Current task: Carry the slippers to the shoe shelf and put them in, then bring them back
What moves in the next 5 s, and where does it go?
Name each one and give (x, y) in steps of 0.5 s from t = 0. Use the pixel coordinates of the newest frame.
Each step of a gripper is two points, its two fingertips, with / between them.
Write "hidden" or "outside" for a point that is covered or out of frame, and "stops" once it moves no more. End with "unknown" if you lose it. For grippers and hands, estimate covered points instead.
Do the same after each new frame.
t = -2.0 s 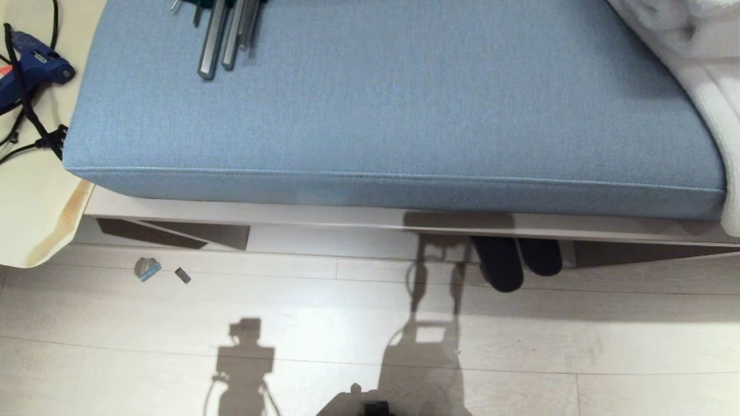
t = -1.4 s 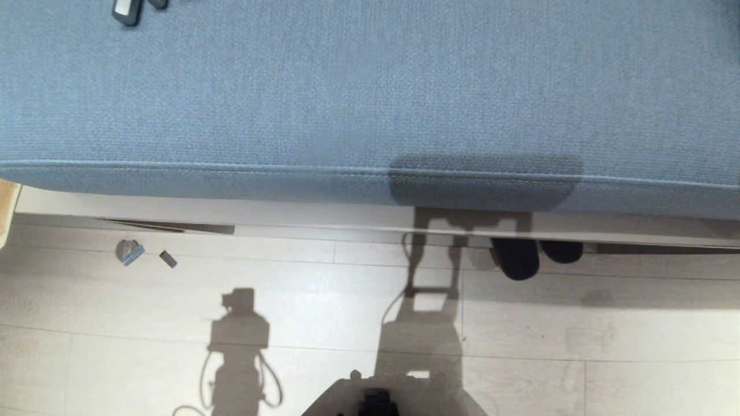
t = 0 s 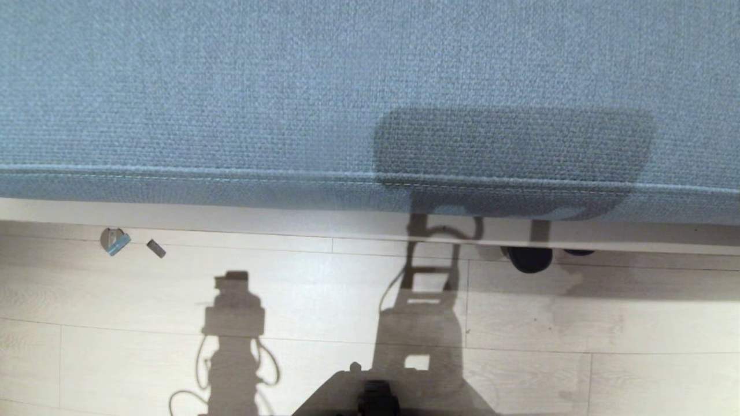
robot's right gripper: outside outside (544, 405)/(545, 404) (539, 344)/(540, 343) (555, 329)/(557, 329) (585, 308)/(587, 308) (581, 288)/(599, 290) (552, 249)/(595, 250) (538, 232)/(588, 231) (530, 234)/(582, 231) (526, 246)/(579, 240)

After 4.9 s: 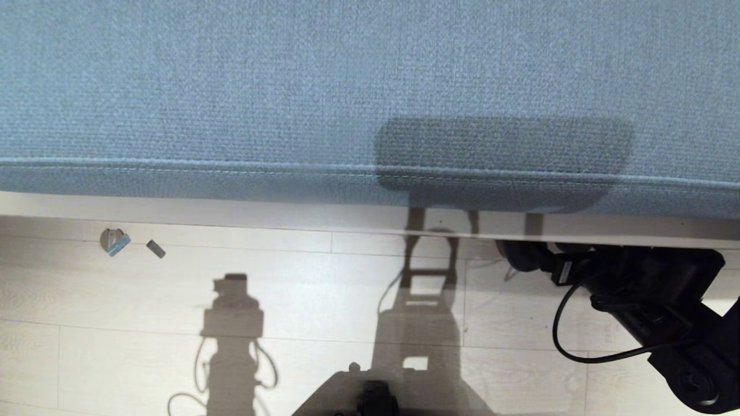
dark grey slipper: (513, 216) (520, 196) (519, 188) (518, 183) (518, 183) (518, 183) (518, 183) (519, 182) (525, 181) (528, 188) (523, 210)
dark grey slipper: (562, 200) (568, 179) (568, 172) (567, 166) (567, 166) (567, 166) (567, 166) (566, 166) (565, 166) (564, 171) (562, 188)
robot's right gripper: (526, 245)/(580, 240) (525, 246)/(579, 241) (532, 235)/(588, 230) (540, 208)/(600, 203) (545, 185)/(604, 182) (542, 167)/(598, 167) (538, 154)/(593, 153) (536, 142)/(592, 141) (546, 145)/(576, 144) (559, 146)/(561, 146) (548, 171)/(550, 171)

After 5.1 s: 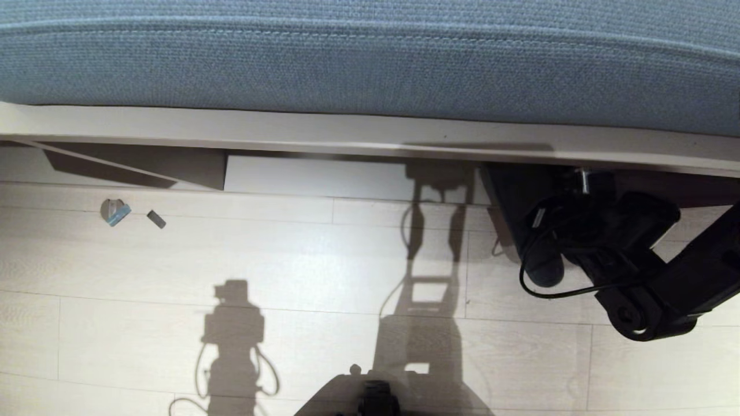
dark grey slipper: (521, 216) (529, 244) (552, 282) (576, 321) (599, 329) (635, 329) (684, 295) (731, 263) hidden hidden hidden
dark grey slipper: (562, 193) (568, 218) (589, 249) (611, 281) (634, 286) (664, 285) hidden hidden hidden hidden hidden
robot's right gripper: (543, 181)/(545, 181) (542, 208)/(544, 208) (559, 241)/(561, 241) (575, 278)/(577, 277) (589, 279)/(591, 278) (629, 285)/(631, 284) (686, 305)/(688, 304) outside outside outside outside

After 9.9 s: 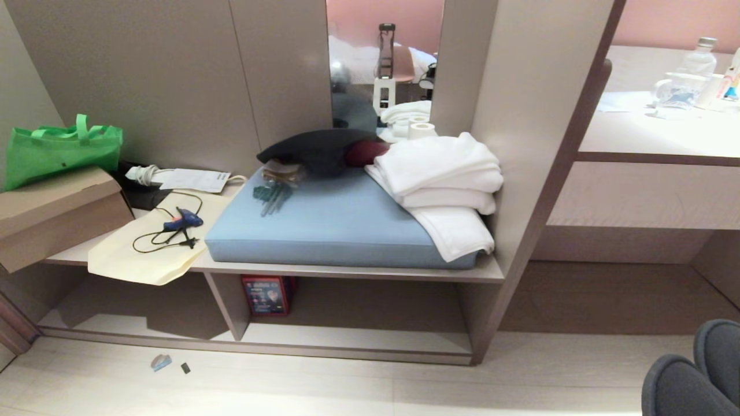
dark grey slipper: (689, 403) (689, 403) (690, 403) (691, 403) (704, 379) (687, 358) (637, 353) (601, 357) (593, 346) (586, 334) (574, 318)
dark grey slipper: (726, 367) (726, 367) (726, 367) (727, 368) (731, 333) (718, 316) (679, 327) (635, 334) (626, 325) (617, 315) (603, 300)
robot's right gripper: outside outside outside outside outside (722, 323)/(725, 323) (646, 314)/(649, 313) (612, 324)/(614, 323) (597, 323)/(599, 323) (593, 300)/(594, 299) (585, 289)/(587, 289)

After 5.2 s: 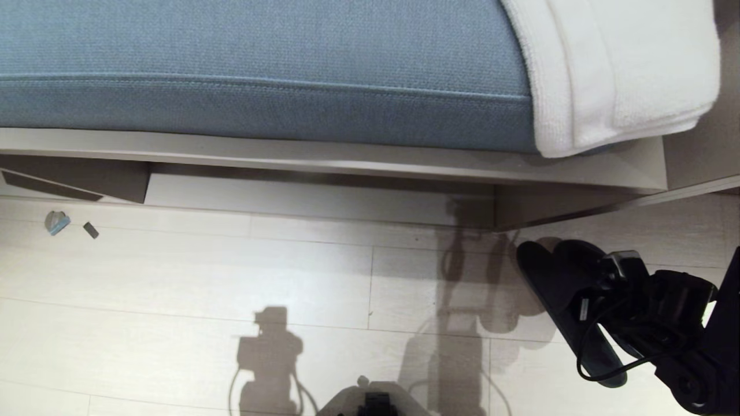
dark grey slipper: (570, 313) (552, 309) (546, 313) (536, 315) (509, 313) (513, 302) (516, 290) (511, 293) (516, 282) stops
dark grey slipper: (597, 296) (557, 277) (550, 276) stops
robot's right gripper: (580, 283)/(581, 283) (562, 278)/(587, 277) (554, 294)/(595, 290) (552, 289)/(601, 293) (530, 299)/(577, 306) (533, 287)/(580, 296) (532, 270)/(576, 275) (532, 286)/(576, 291) (534, 282)/(577, 289) (541, 288)/(586, 292) (568, 313)/(590, 312)

